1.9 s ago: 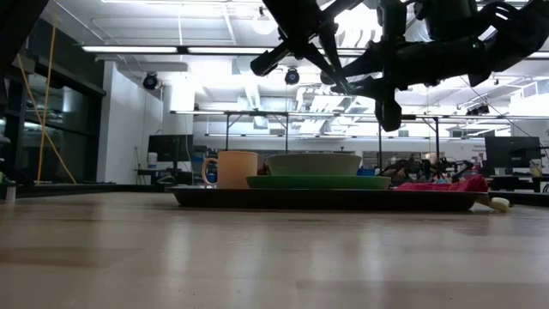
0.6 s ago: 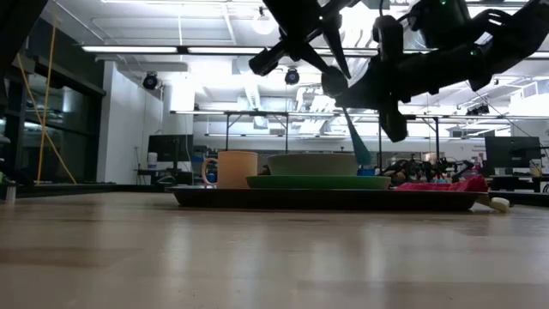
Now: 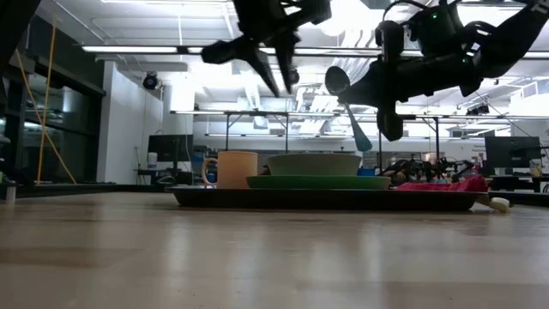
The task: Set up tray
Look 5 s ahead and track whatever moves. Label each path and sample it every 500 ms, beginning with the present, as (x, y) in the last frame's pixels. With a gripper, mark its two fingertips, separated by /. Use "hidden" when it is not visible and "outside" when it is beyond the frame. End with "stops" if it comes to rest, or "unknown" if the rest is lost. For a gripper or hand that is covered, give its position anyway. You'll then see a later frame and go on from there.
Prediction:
teal-handled spoon: (349, 109) (369, 106) (391, 115) (401, 120) (405, 125) (401, 138) (400, 155) (400, 166) (398, 169) stops
robot's left gripper: (277, 97)/(290, 92) (245, 69)/(256, 67) (241, 54)/(250, 52) (227, 65)/(237, 63) (222, 76)/(230, 71) (220, 91)/(227, 85) (217, 99)/(223, 94) stops
robot's right gripper: (338, 95)/(338, 95) (359, 89)/(359, 89) (381, 102)/(381, 102) (390, 107)/(390, 107) (395, 116)/(395, 116) (389, 126)/(389, 126) (388, 147)/(388, 147) (387, 162)/(387, 162) (384, 166)/(384, 166) stops

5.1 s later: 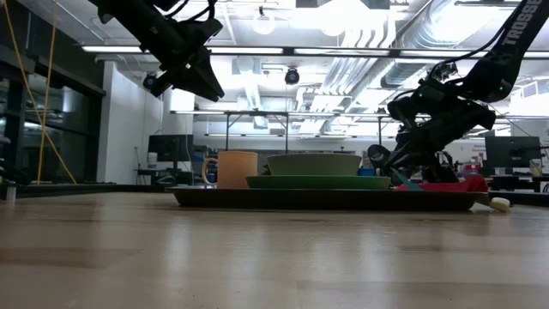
teal-handled spoon: (395, 171) (392, 175) (389, 181) (388, 185) hidden hidden hidden hidden hidden hidden hidden
robot's right gripper: (383, 166)/(383, 166) (383, 171)/(383, 171) (379, 181)/(379, 181) (384, 187)/(384, 187) (386, 188)/(386, 188) (395, 197)/(395, 197) (396, 193)/(396, 193) (389, 178)/(389, 178) (413, 183)/(413, 183) (414, 187)/(414, 187) (410, 194)/(410, 194)

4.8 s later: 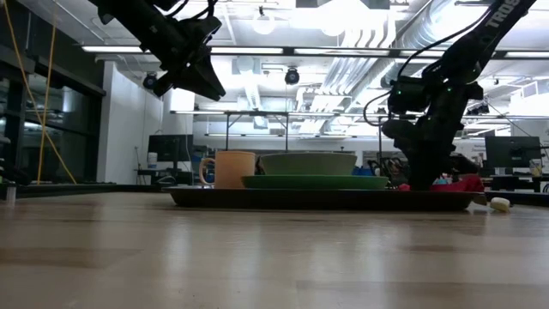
robot's left gripper: (219, 98)/(225, 93) (219, 98)/(225, 93) (219, 98)/(225, 93) (219, 98)/(225, 93) (219, 98)/(225, 93) (220, 98)/(225, 93) (219, 98)/(225, 93) (211, 106)/(216, 102) (194, 118)/(200, 115) (198, 112)/(202, 107) (188, 96)/(191, 90)
robot's right gripper: (411, 194)/(411, 194) (409, 194)/(409, 194) (409, 194)/(409, 194) (405, 195)/(405, 195) (406, 195)/(406, 195) (400, 182)/(400, 182) (446, 142)/(446, 142) (493, 130)/(493, 130) stops

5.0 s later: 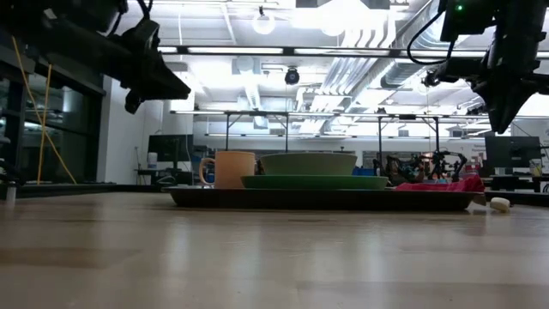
wooden-handled knife: (492, 203) (492, 203) (492, 203) (492, 203) (492, 203) (497, 203) (507, 203) (512, 203) stops
robot's left gripper: (188, 96)/(191, 90) (185, 106)/(187, 98) (183, 110)/(183, 102) (181, 114)/(181, 106) (179, 115)/(180, 107) (171, 117)/(172, 109) stops
robot's right gripper: (496, 133)/(496, 133) (516, 141)/(516, 141) (511, 154)/(516, 154) (506, 165)/(534, 160) (498, 177)/(528, 172) (487, 203)/(517, 204) (494, 195)/(524, 195) (505, 203)/(532, 202) (511, 201)/(542, 201) (494, 189)/(519, 190) (485, 186)/(506, 186)

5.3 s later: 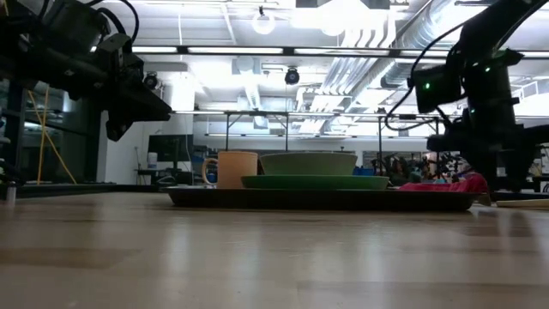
wooden-handled knife: (513, 203) (513, 203) (513, 203) (515, 203) (516, 203) (510, 202) (503, 185) (474, 155) (431, 144) (420, 165) (422, 185)
robot's right gripper: (496, 195)/(515, 194) (508, 199)/(525, 196) (513, 210)/(529, 209) (517, 214)/(534, 213) (516, 214)/(524, 214) (501, 205)/(503, 205) (498, 194)/(500, 194) (458, 155)/(459, 155) (419, 143)/(420, 143) (412, 169)/(414, 169) (417, 192)/(420, 192)

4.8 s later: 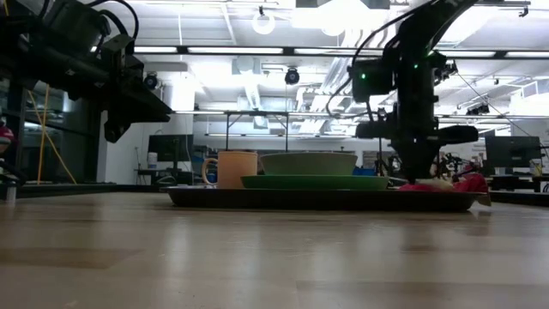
robot's left gripper: (170, 119)/(171, 110) (170, 118)/(171, 110) (170, 118)/(171, 110) (170, 118)/(171, 110) (170, 118)/(171, 110) (170, 118)/(171, 110) (170, 118)/(171, 110) (172, 114)/(174, 105) (178, 100)/(179, 90) stops
robot's right gripper: (414, 185)/(416, 185) (420, 192)/(422, 192) (420, 192)/(423, 192) (421, 192)/(424, 192) (418, 192)/(430, 191) (417, 192)/(431, 192) (396, 162)/(409, 164) (364, 141)/(375, 146) (383, 159)/(394, 162) (407, 176)/(416, 177) (411, 176)/(420, 177)

